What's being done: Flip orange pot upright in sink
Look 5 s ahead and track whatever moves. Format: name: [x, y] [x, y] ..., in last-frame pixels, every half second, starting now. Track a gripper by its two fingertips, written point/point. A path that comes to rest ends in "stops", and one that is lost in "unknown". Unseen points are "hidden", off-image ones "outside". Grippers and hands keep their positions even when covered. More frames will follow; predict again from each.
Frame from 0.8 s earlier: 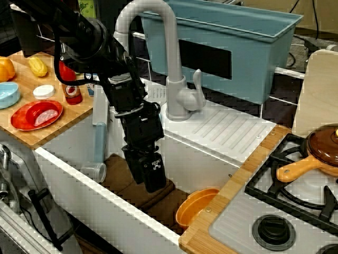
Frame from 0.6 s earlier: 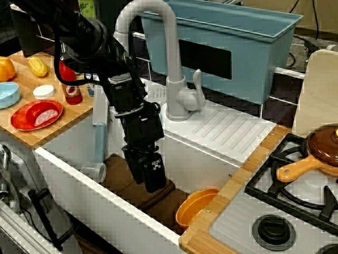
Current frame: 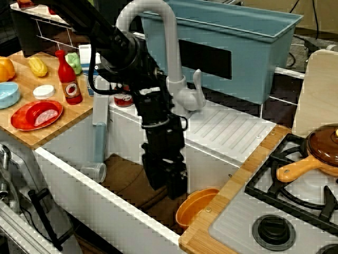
black robot gripper: [156, 187]/[177, 197] [153, 185]/[173, 193] [151, 187]/[170, 194] [165, 187]/[185, 196] [178, 191]/[199, 202] [173, 197]/[194, 208] [156, 209]/[178, 216] [152, 213]/[175, 210] [152, 217]/[178, 210] [160, 224]/[189, 218] [164, 226]/[192, 221]

